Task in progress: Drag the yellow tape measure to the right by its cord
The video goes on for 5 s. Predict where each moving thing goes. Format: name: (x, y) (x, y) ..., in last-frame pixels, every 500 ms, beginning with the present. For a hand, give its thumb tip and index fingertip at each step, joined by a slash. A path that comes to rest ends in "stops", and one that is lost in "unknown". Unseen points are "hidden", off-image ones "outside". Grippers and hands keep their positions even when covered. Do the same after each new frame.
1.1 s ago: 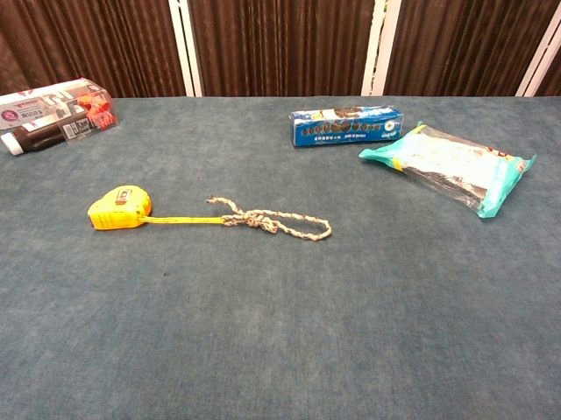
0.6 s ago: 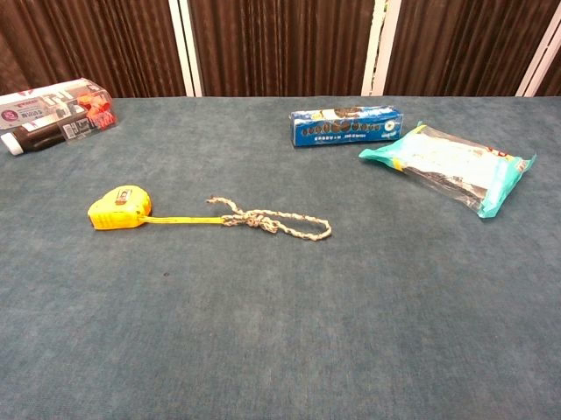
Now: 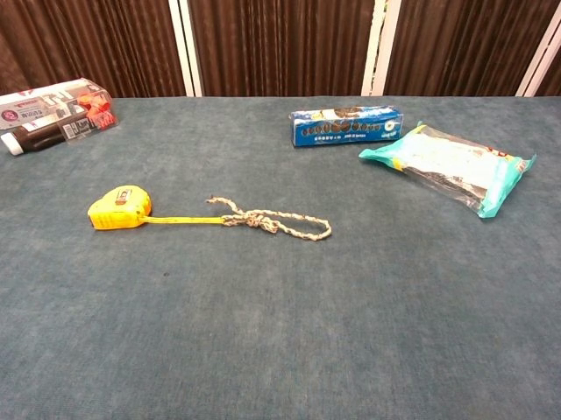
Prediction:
yellow tape measure: (120, 208) (120, 208) (120, 208) (120, 208) (120, 208) (120, 208) (120, 208) (120, 208) (120, 208) (120, 208) (146, 214)
knotted beige cord: (268, 221) (268, 221) (268, 221) (268, 221) (268, 221) (268, 221) (268, 222) (268, 223) (266, 224) (268, 225) (301, 214)
five-fingered robot hand: outside (484, 221)/(419, 122) (386, 228)/(343, 157) (340, 236)/(317, 192) (322, 232)/(309, 206) (315, 232)/(309, 216) (313, 233)/(311, 224) (311, 234)/(311, 227) (308, 234)/(312, 228) (323, 228)/(329, 223) (359, 213)/(365, 209)

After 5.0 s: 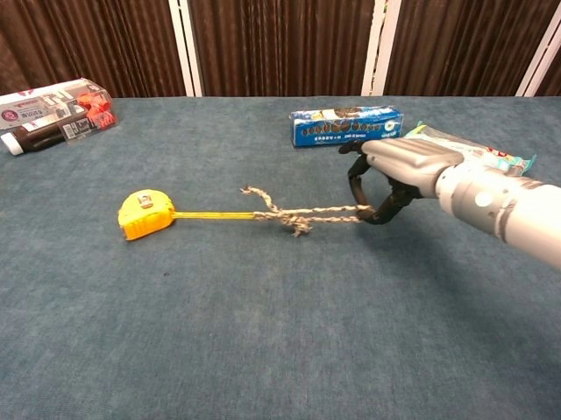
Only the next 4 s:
yellow tape measure: (146, 214) (220, 220) (343, 226) (449, 227) (471, 227) stops
knotted beige cord: (301, 214) (384, 199) (511, 198) hidden hidden hidden hidden hidden hidden
five-fingered robot hand: (359, 213)/(365, 209) (444, 187)/(451, 179) outside outside outside outside (440, 179)/(410, 70) outside outside

